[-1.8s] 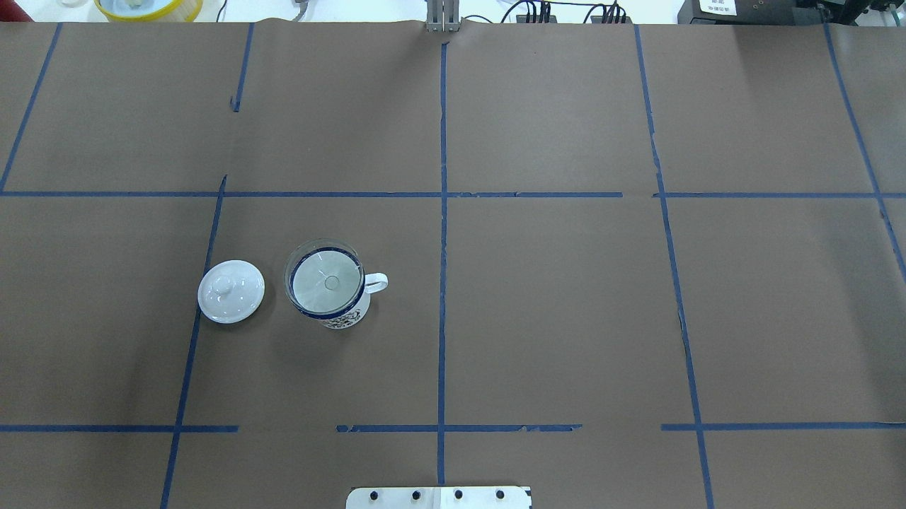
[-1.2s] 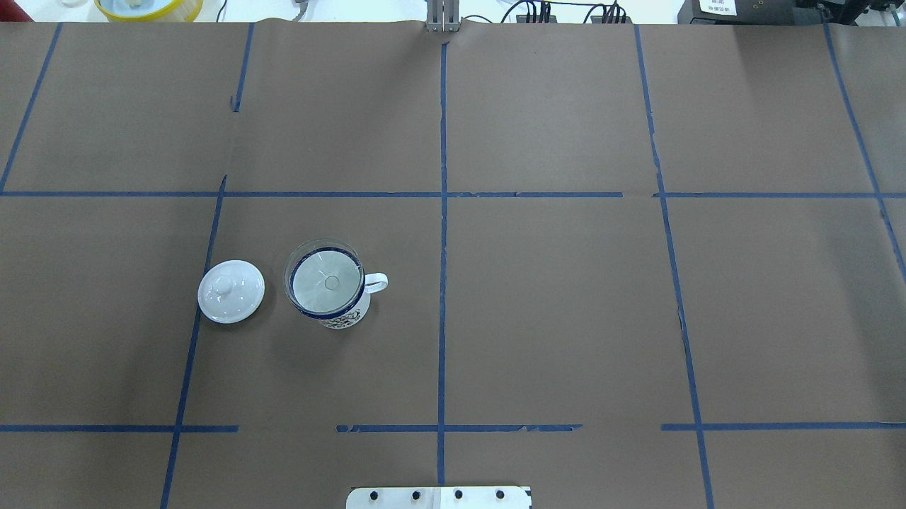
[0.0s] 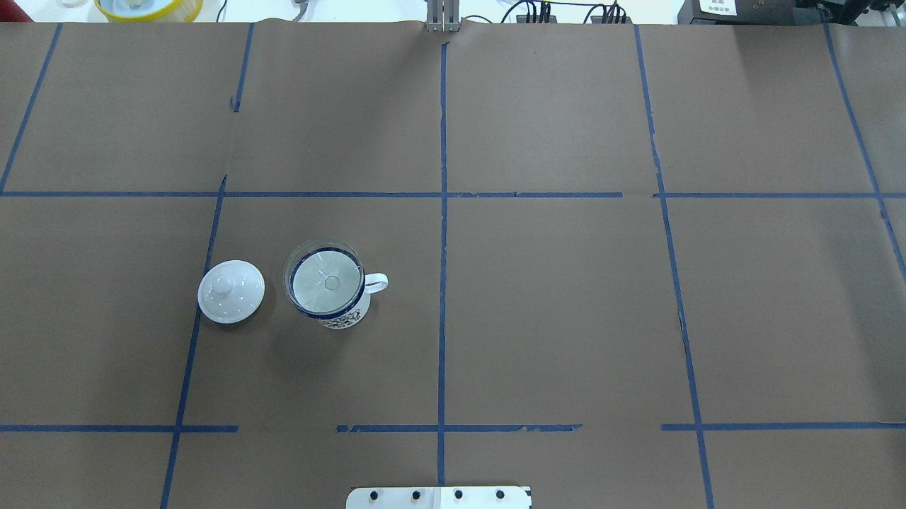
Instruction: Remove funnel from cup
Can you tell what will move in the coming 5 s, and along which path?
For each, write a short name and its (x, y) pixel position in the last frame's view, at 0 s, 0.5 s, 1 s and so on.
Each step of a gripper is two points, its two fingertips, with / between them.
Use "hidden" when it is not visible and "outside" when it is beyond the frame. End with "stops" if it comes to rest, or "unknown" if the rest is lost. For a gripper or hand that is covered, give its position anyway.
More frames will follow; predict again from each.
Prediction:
clear glass funnel: (326, 277) (326, 277) (326, 277) (326, 277) (326, 277) (325, 279) (318, 270) (304, 225) (287, 82) (285, 69) (296, 99)
robot's left gripper: outside/(36, 133) (191, 203)/(242, 163) (277, 246)/(320, 200) (321, 263)/(358, 217) (328, 270)/(362, 230) (336, 267)/(354, 247) (339, 248)/(341, 246) (326, 178)/(328, 176) (308, 41)/(309, 38) (293, 28)/(293, 25) (308, 78)/(308, 76)

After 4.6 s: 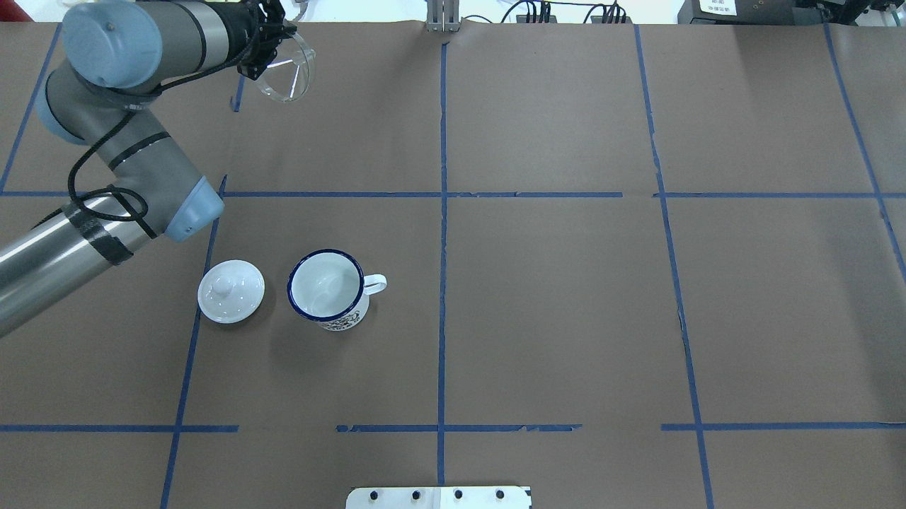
clear glass funnel: (285, 68) (298, 105) (306, 122) stops
white lid with knob: (231, 291) (231, 291) (231, 291) (231, 291) (231, 291) (231, 291) (231, 291) (231, 291) (227, 294) (226, 277) (235, 250)
robot's left gripper: (293, 35)/(294, 32) (308, 82)/(308, 80) (306, 99)/(310, 84) (281, 151)/(307, 109) (227, 190)/(269, 153) (203, 262)/(249, 228) (205, 301)/(251, 269) (204, 303)/(243, 276) (211, 299)/(234, 284) (216, 289)/(234, 276) (220, 242)/(238, 226)

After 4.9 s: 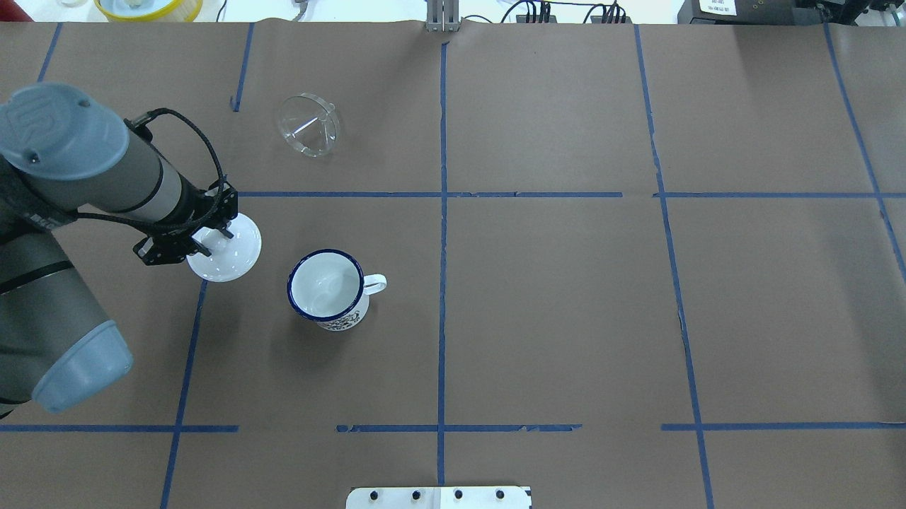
white lid with knob: (224, 246) (262, 259) (301, 272) (330, 283) (323, 289) stops
robot's left gripper: (210, 252)/(229, 237) (260, 250)/(278, 233) (312, 273)/(329, 257) (323, 285)/(340, 269) (312, 290)/(330, 274) (306, 291)/(324, 275) (309, 291)/(327, 275) (311, 290)/(328, 275) (309, 291)/(327, 275) (303, 296)/(331, 271) (297, 299)/(335, 267)

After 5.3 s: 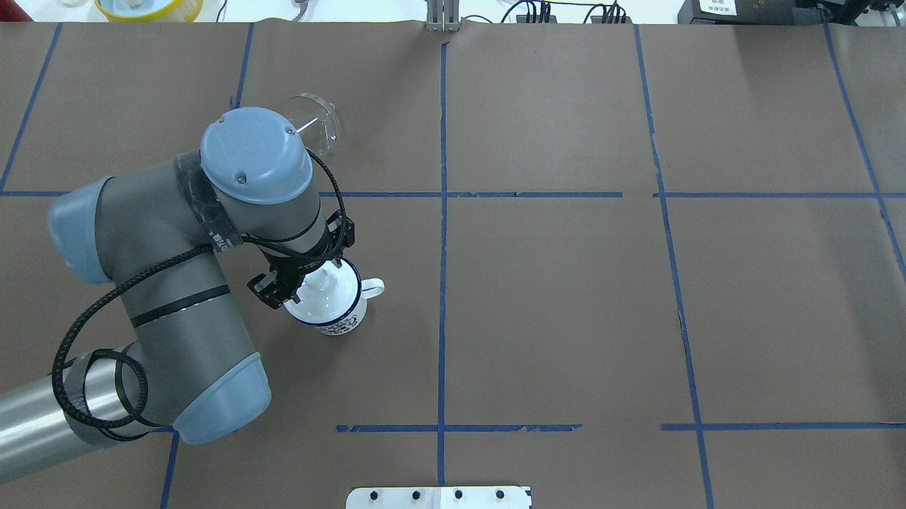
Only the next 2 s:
robot's left gripper: (296, 294)/(334, 263) (239, 221)/(286, 192) (73, 123)/(135, 106) outside outside

